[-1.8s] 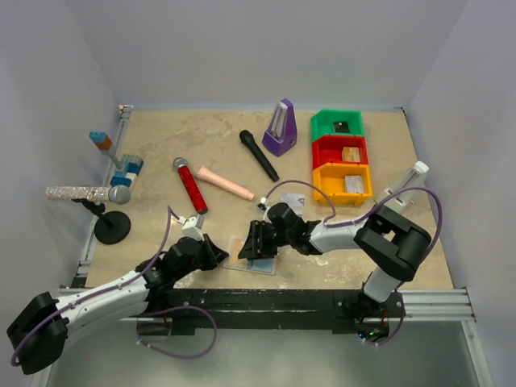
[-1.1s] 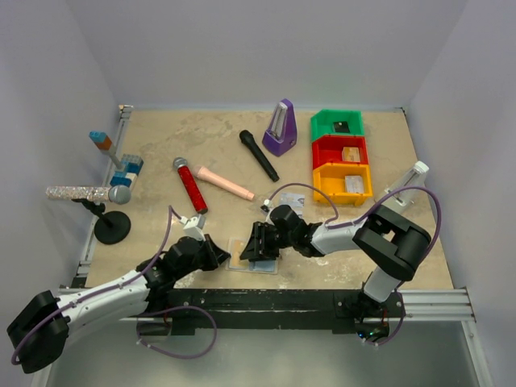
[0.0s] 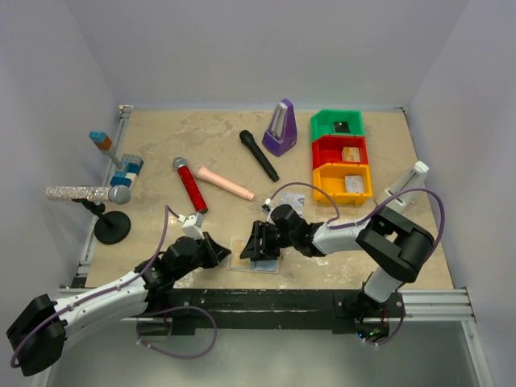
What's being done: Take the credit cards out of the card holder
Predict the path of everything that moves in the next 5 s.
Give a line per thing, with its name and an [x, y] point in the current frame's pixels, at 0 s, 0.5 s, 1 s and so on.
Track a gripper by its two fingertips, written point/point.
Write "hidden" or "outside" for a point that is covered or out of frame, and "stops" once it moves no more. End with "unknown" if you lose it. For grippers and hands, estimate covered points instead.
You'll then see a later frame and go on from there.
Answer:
gold credit card: [241, 253] [242, 253] [244, 253] [244, 253] [244, 253] [245, 253] [246, 253] [247, 253] [249, 254] stops

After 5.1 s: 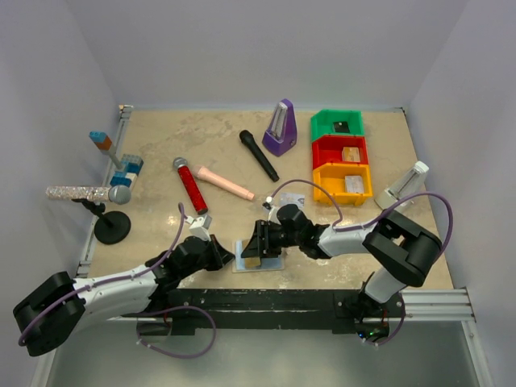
gold credit card: [252, 254] [252, 254] [253, 254] [254, 254] [254, 253] [255, 252] [257, 252] [260, 252] [263, 253] [267, 271] [267, 272]
robot's left gripper: [233, 255]/[233, 255] [233, 254]/[233, 254] [233, 254]/[233, 254] [233, 254]/[233, 254] [232, 254]/[232, 254] [231, 254]/[231, 254] [228, 254]/[228, 254] [221, 257]/[225, 256] [234, 245]/[243, 248] [247, 252]/[251, 262] [256, 260]/[257, 267]
robot's right gripper: [242, 256]/[249, 256] [245, 256]/[250, 257] [247, 256]/[251, 257] [250, 257]/[253, 257] [252, 257]/[253, 257] [255, 257]/[255, 257] [258, 256]/[258, 256] [266, 253]/[266, 253] [267, 259]/[267, 259] [270, 276]/[270, 276] [269, 276]/[269, 276]

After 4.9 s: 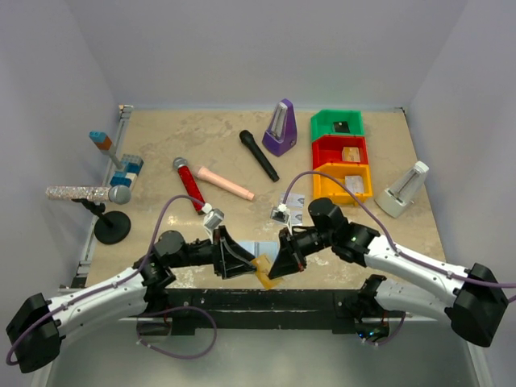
gold credit card: [267, 272] [266, 271] [247, 250] [229, 229] [226, 219] [227, 217] [231, 218] stops
robot's left gripper: [255, 258]/[256, 267] [257, 265]/[257, 265] [246, 241]/[246, 241] [221, 227]/[221, 227] [219, 217]/[219, 217] [219, 215]/[219, 215] [219, 217]/[225, 213] [214, 215]/[223, 210] [218, 218]/[229, 214] [225, 233]/[234, 231] [225, 243]/[234, 241]
robot's right gripper: [269, 276]/[269, 276] [269, 277]/[269, 277] [273, 272]/[277, 262] [284, 260]/[292, 250] [286, 264]/[294, 255] [287, 265]/[295, 256] [287, 266]/[295, 257] [286, 267]/[295, 258] [280, 261]/[300, 252] [277, 255]/[294, 249] [283, 257]/[290, 255]

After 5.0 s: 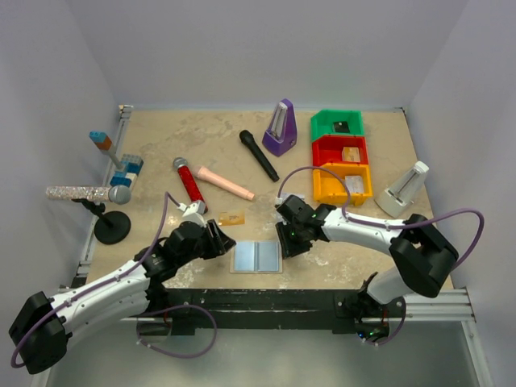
card holder with light blue pockets: [256, 256] [256, 256] [257, 257] [255, 258] [252, 259] [249, 260] [247, 261] stops
robot's left gripper: [225, 243]/[234, 242] [225, 248]/[234, 246] [225, 249]/[234, 247] [230, 252]/[239, 250] [231, 255]/[240, 253] [244, 255]/[254, 256] [249, 256]/[261, 259] [249, 257]/[261, 260] [247, 257]/[257, 259] [238, 252]/[248, 253] [242, 252]/[252, 254]
robot's right gripper: [284, 257]/[290, 255] [281, 255]/[293, 252] [287, 253]/[288, 253] [284, 254]/[284, 254] [281, 255]/[281, 255] [276, 257]/[276, 257] [272, 257]/[272, 257] stops

